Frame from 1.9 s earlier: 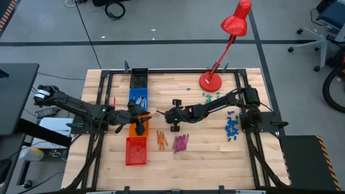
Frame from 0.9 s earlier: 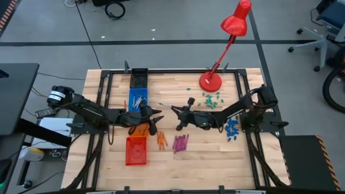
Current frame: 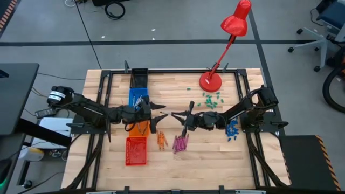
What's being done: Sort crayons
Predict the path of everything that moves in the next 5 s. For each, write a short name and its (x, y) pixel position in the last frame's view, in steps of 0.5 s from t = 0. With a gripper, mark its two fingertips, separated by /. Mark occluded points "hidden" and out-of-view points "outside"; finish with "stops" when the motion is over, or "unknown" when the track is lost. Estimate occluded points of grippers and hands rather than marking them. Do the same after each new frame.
white crayon: (166, 113) (165, 113) (165, 113) (165, 112) (158, 108) (148, 103) (142, 101) stops
robot's left gripper: (166, 106)/(168, 114) (167, 109)/(168, 115) (167, 111)/(168, 113) (167, 110)/(167, 112) (158, 105)/(159, 107) (149, 103)/(150, 104) (140, 100)/(141, 101) (136, 104)/(137, 104) (136, 106)/(138, 107) (137, 101)/(140, 104) (151, 106)/(152, 111)
robot's right gripper: (171, 114)/(171, 113) (171, 114)/(171, 113) (170, 114)/(171, 113) (170, 115)/(171, 111) (171, 113)/(172, 108) (171, 113)/(172, 108) (171, 113)/(172, 109) (171, 114)/(172, 109) (171, 114)/(172, 109) (171, 114)/(172, 109) (168, 124)/(169, 120)

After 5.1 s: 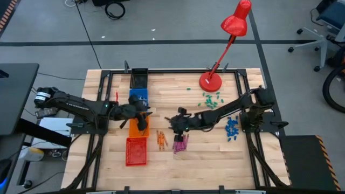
orange crayon: (165, 139) (165, 139) (165, 139) (165, 139) (165, 139) (165, 139) (164, 136) (164, 134) (170, 123) (166, 128) (160, 137)
orange crayon: (160, 143) (160, 143) (160, 143) (160, 143) (160, 143) (159, 143) (156, 144) (153, 145) stops
orange crayon: (158, 137) (158, 137) (158, 137) (158, 137) (158, 137) (157, 137) (153, 137) (149, 138) stops
robot's left gripper: (151, 108)/(152, 113) (151, 117)/(152, 122) (149, 124)/(150, 129) (149, 124)/(150, 128) (149, 124)/(150, 128) (149, 124)/(150, 128) (149, 124)/(150, 129) (154, 127)/(155, 132) (158, 127)/(159, 132) (158, 128)/(159, 134) (158, 136)/(158, 142)
robot's right gripper: (169, 128)/(169, 123) (166, 141)/(167, 136) (165, 143)/(167, 138) (166, 143)/(167, 138) (167, 143)/(169, 139) (170, 141)/(170, 139) (169, 139)/(169, 138) (166, 134)/(167, 133) (174, 126)/(175, 125) (169, 130)/(170, 129) (162, 140)/(162, 139)

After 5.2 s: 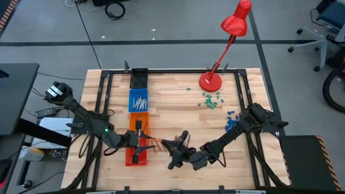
orange crayon: (158, 140) (156, 143) (157, 143) (153, 143) (143, 145) (135, 147) (135, 149) (137, 150) stops
robot's left gripper: (157, 139)/(156, 145) (157, 141)/(156, 147) (157, 142)/(157, 145) (156, 141)/(156, 143) (143, 149)/(143, 150) (135, 147)/(136, 149) (134, 149)/(134, 152) (138, 149)/(138, 153) (140, 144)/(140, 147) stops
robot's right gripper: (161, 142)/(162, 141) (160, 144)/(161, 143) (160, 145)/(160, 143) (160, 149)/(162, 143) (164, 154)/(165, 147) (164, 153)/(165, 147) (164, 153)/(165, 147) (164, 154)/(165, 147) (164, 151)/(165, 145) (162, 153)/(163, 148) (162, 149)/(164, 143)

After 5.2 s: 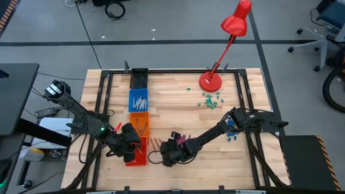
orange crayon: (163, 145) (163, 145) (163, 145) (163, 139) (162, 139) (156, 146) (154, 149) (152, 148) (152, 148) (148, 150) (138, 154)
orange crayon: (158, 144) (156, 145) (151, 150) stops
robot's left gripper: (141, 142)/(141, 146) (141, 142)/(141, 146) (141, 142)/(141, 146) (145, 137)/(146, 141) (150, 136)/(151, 142) (153, 141)/(153, 150) (154, 143)/(153, 151) (154, 143)/(153, 150) (153, 146)/(153, 147) (148, 148)/(148, 150) (136, 150)/(136, 152)
robot's right gripper: (163, 149)/(165, 144) (165, 149)/(165, 147) (165, 147)/(165, 146) (167, 140)/(167, 139) (166, 139)/(166, 138) (158, 148)/(159, 147) (157, 150)/(157, 148) (156, 148)/(156, 147) (155, 149)/(156, 147) (157, 150)/(159, 144) (161, 149)/(162, 143)

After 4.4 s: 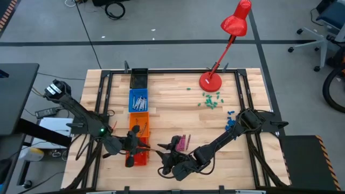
orange crayon: (151, 149) (138, 154) hidden hidden (137, 154) (137, 154) hidden hidden hidden hidden hidden
orange crayon: (149, 151) (149, 151) (149, 151) (150, 152) (153, 152) (157, 152) (161, 152) (164, 152) (168, 152) (169, 151) hidden
robot's left gripper: (150, 148)/(150, 150) (138, 151)/(138, 153) (134, 149)/(134, 151) (133, 153)/(133, 155) (134, 151)/(134, 155) (139, 149)/(139, 154) (146, 146)/(146, 152) stops
robot's right gripper: (156, 150)/(158, 145) (160, 149)/(162, 143) (163, 150)/(164, 144) (162, 151)/(164, 145) (163, 152)/(163, 146) (159, 154)/(159, 148) (159, 152)/(160, 147) (161, 152)/(162, 146) (165, 154)/(167, 148) (171, 156)/(172, 150) (172, 154)/(173, 151)

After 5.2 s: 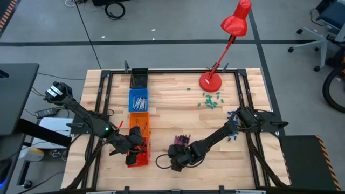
orange crayon: hidden (168, 149) (164, 149) (160, 148) (156, 147) (155, 147) (151, 151) (143, 158) (139, 155) (135, 153) (133, 153)
robot's left gripper: (147, 146)/(146, 152) (146, 147)/(146, 153) (149, 144)/(148, 150) (153, 144)/(152, 150) (154, 144)/(153, 150) (154, 146)/(154, 148) (152, 147)/(152, 149) (143, 157)/(143, 159) (135, 151)/(135, 153) (135, 154)/(135, 156) (136, 154)/(136, 157)
robot's right gripper: (173, 153)/(174, 151) (171, 151)/(171, 150) (167, 147)/(167, 147) (163, 147)/(163, 146) (159, 148)/(159, 147) (157, 148)/(157, 147) (156, 152)/(157, 148) (157, 153)/(158, 148) stops

